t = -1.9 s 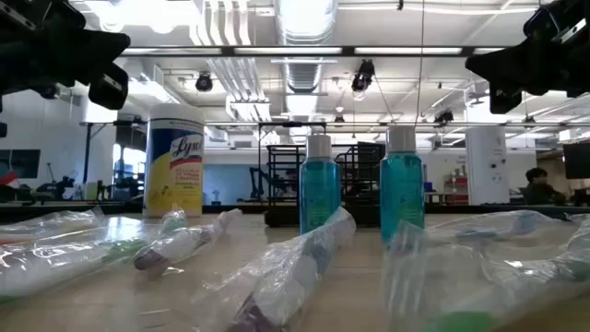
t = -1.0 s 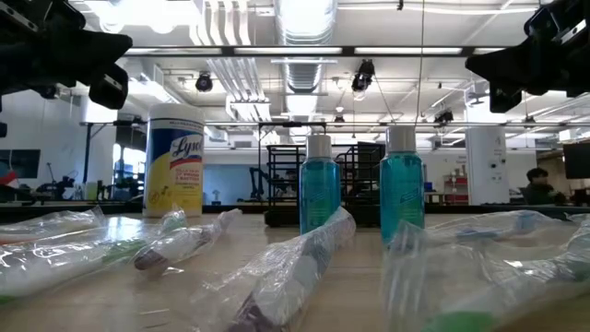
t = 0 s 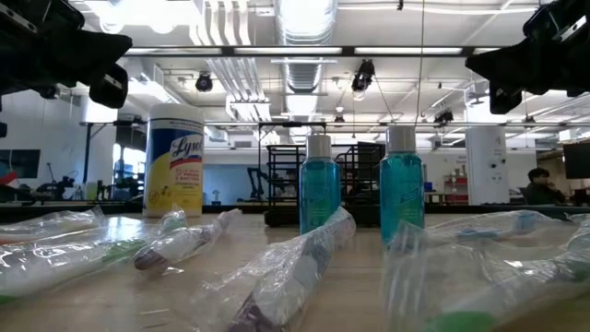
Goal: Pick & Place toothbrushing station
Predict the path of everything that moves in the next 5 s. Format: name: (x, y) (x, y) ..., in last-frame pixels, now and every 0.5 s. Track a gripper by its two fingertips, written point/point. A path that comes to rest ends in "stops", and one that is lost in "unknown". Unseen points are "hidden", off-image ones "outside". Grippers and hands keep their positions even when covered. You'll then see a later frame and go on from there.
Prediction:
small blue mouthwash bottle: (320, 187) (320, 187) (320, 187) (320, 187) (320, 187) (320, 187) (320, 187) (320, 187) (320, 187) (321, 187) (326, 175)
robot's left gripper: (129, 50)/(129, 49) (154, 51)/(154, 51) (217, 18)/(217, 17) (278, 20)/(279, 8) (332, 56)/(328, 35) (328, 109)/(323, 92) (327, 126)/(313, 116) (327, 145)/(313, 138) (333, 153)/(319, 149) (330, 152)/(322, 150) (333, 133)/(328, 130)
robot's right gripper: (467, 61)/(467, 61) (468, 50)/(468, 50) (471, 40)/(471, 40) (470, 42)/(470, 42) (468, 51)/(468, 51) (467, 56)/(467, 56) stops

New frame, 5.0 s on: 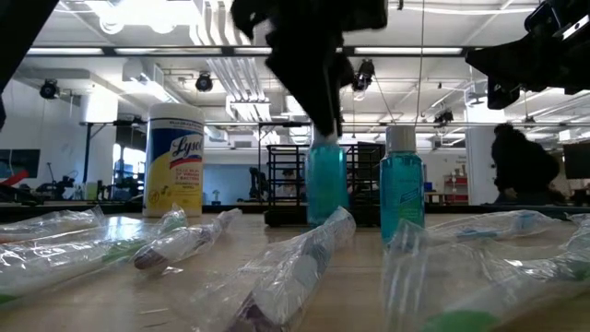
small blue mouthwash bottle: (326, 175) (276, 80) (208, 58) (179, 84) (183, 85) (223, 34) (289, 57) (317, 112) (321, 123) (314, 155) (310, 172)
robot's left gripper: (333, 133)/(328, 130) (294, 40)/(288, 29) (196, 36)/(190, 25) (168, 60)/(165, 50) (163, 85)/(161, 75) (211, 8)/outside (292, 29)/(291, 23) (318, 88)/(316, 85) (323, 101)/(320, 99) (317, 133)/(315, 132) (314, 156)/(311, 156)
robot's right gripper: (467, 57)/(467, 57) (466, 60)/(466, 60) (466, 60)/(466, 60) (466, 61)/(466, 61) (466, 64)/(466, 64) (466, 65)/(466, 65) stops

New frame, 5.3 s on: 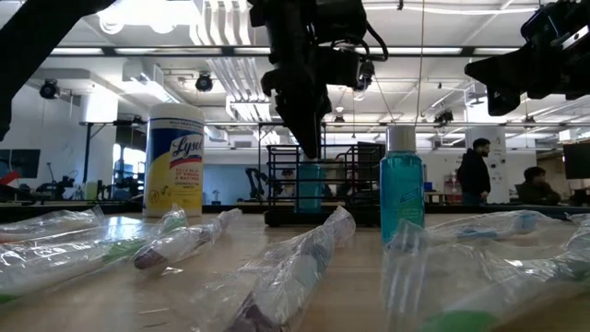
robot's left gripper: (314, 160)/(311, 160) (315, 157)/(310, 157) (313, 113)/(308, 108) (238, 32)/(238, 31) (186, 53)/(186, 53) (167, 67)/(167, 67) (168, 75)/(167, 74) (168, 72)/(167, 70) (167, 85)/(166, 83) (165, 95)/(164, 94) (165, 97)/(164, 96)
robot's right gripper: (466, 69)/(466, 69) (466, 69)/(466, 69) (466, 69)/(466, 69) (466, 78)/(466, 78) (466, 76)/(466, 76) (466, 64)/(466, 64) (472, 51)/(472, 51) (445, 24)/(445, 24) (404, 0)/(402, 3) (410, 5)/(383, 30) (416, 82)/(380, 101)

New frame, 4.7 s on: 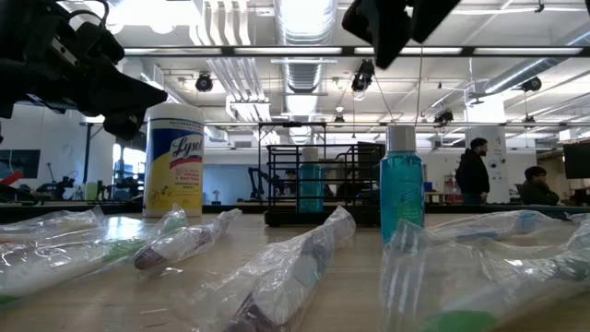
small blue mouthwash bottle: (402, 189) (402, 189) (402, 189) (402, 189) (402, 189) (397, 98) (393, 7) (465, 6) (463, 29) (437, 41) (394, 36)
robot's right gripper: (416, 42)/(384, 67) (417, 99)/(381, 116) (412, 117)/(378, 130) (418, 139)/(383, 148) (408, 143)/(385, 149) (398, 113)/(385, 118) outside outside (487, 5)/(477, 16) outside/(461, 1) outside

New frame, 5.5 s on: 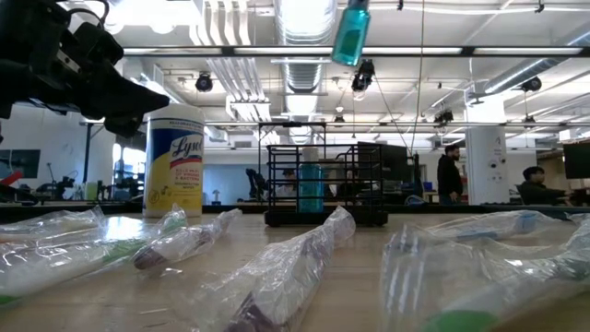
small blue mouthwash bottle: (352, 30) (336, 77) (330, 110) (332, 126) (335, 154) (335, 168) (334, 170) (334, 171) (336, 177) stops
robot's right gripper: (358, 1)/(353, 6) (336, 56)/(330, 59) (332, 90)/(326, 92) (333, 105)/(326, 107) (335, 129)/(328, 131) (332, 142)/(326, 144) (331, 146)/(325, 148) (332, 143)/(324, 145) (336, 152)/(328, 155) (345, 139)/(332, 145) (356, 60)/(346, 70)

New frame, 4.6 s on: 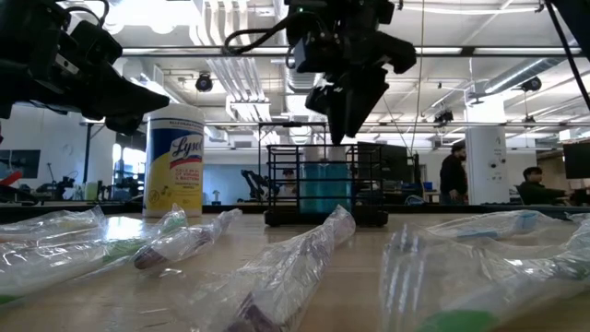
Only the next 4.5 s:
blue toothbrush in clear wrapper: (493, 228) (493, 228) (493, 228) (493, 228) (493, 228) (477, 197) (449, 146) (348, 42) (324, 26) (321, 24)
purple toothbrush in clear wrapper: (284, 274) (284, 274) (284, 274) (284, 274) (284, 274) (292, 270) (306, 263) stops
robot's left gripper: (167, 100)/(167, 99) (167, 100)/(167, 99) (167, 100)/(167, 99) (167, 100)/(167, 99) (167, 100)/(167, 99) (167, 99)/(167, 99) (173, 73)/(172, 72) (201, 41)/(194, 21) (260, 13)/outside (315, 22)/outside
robot's right gripper: (349, 133)/(337, 139) (372, 39)/(362, 51) (468, 54)/(454, 68) (529, 166)/(501, 172) (552, 236)/(517, 233) (515, 208)/(512, 208) (430, 112)/(430, 112) (351, 22)/(351, 22) outside outside

